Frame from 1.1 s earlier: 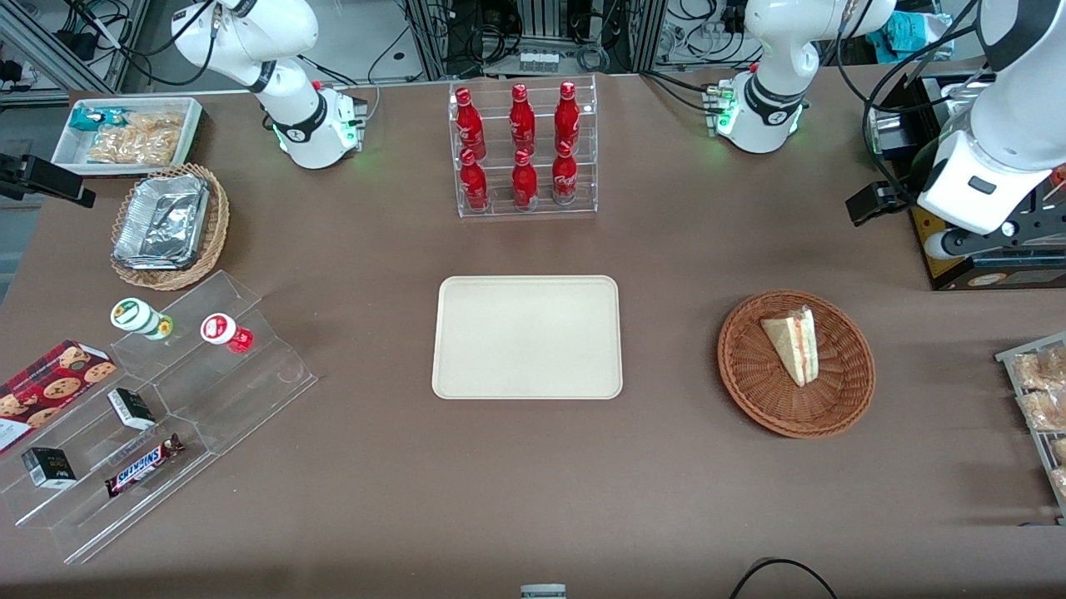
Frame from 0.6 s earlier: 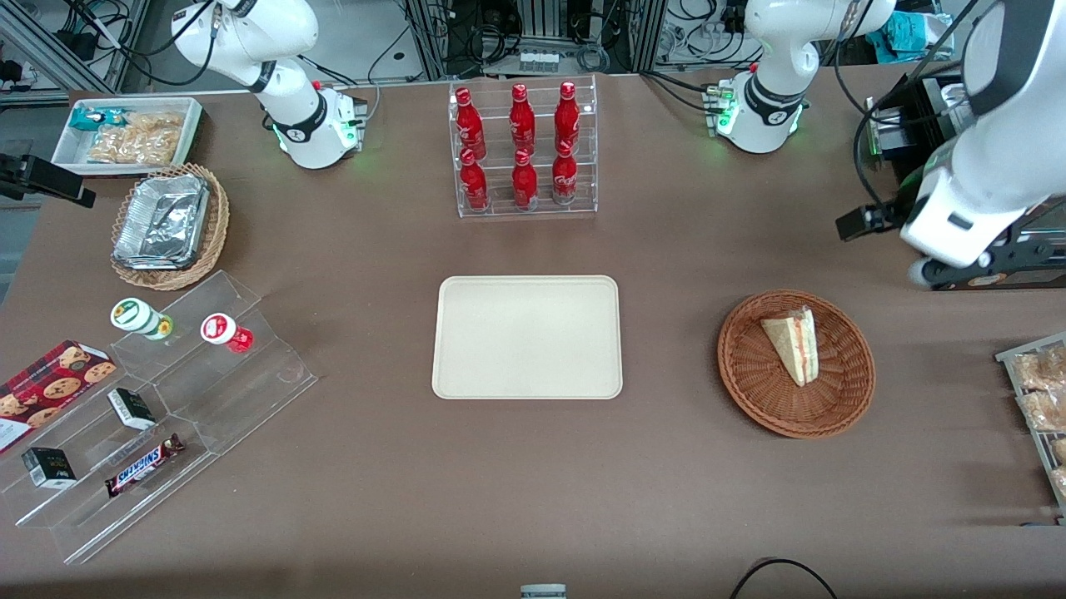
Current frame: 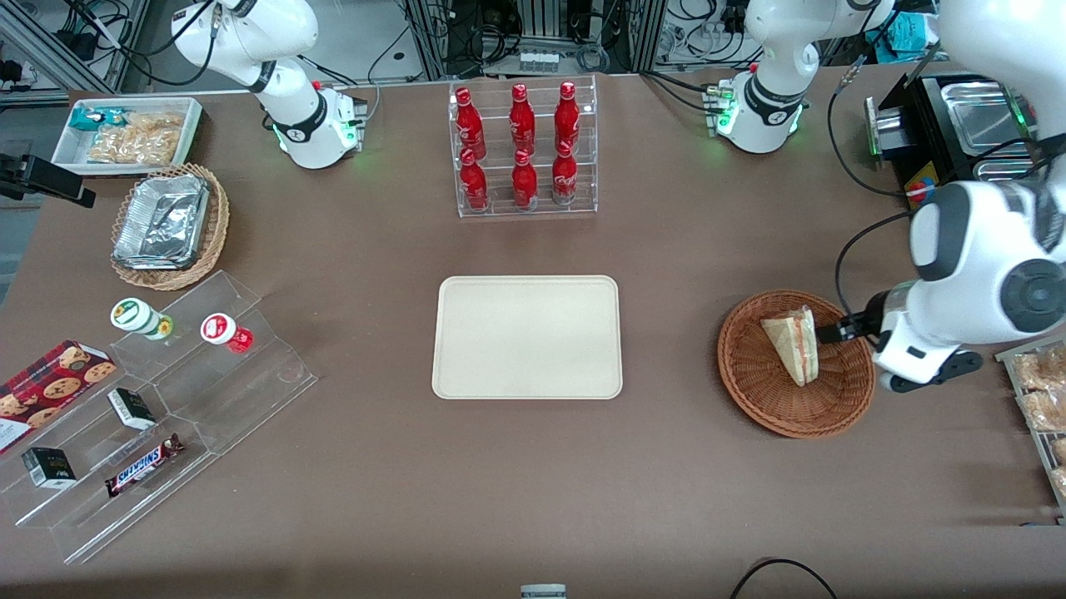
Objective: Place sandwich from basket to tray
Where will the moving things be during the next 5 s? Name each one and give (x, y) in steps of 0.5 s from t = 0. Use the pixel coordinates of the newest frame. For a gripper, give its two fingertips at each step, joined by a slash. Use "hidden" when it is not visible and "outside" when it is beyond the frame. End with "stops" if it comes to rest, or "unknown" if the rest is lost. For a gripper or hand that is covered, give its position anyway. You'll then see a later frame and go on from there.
wrapped triangular sandwich: (793, 344) (791, 346) (790, 347) (767, 341) (743, 333) hidden hidden (531, 344) stops
gripper: (824, 329)/(875, 313) (785, 351)/(826, 333) (773, 345)/(801, 331) (791, 349)/(805, 343) (718, 326)/(729, 323) (575, 321)/(585, 319) (539, 326)/(555, 324) (515, 320)/(547, 316) (512, 339)/(558, 333) (619, 346)/(675, 330) (814, 286)/(880, 276)

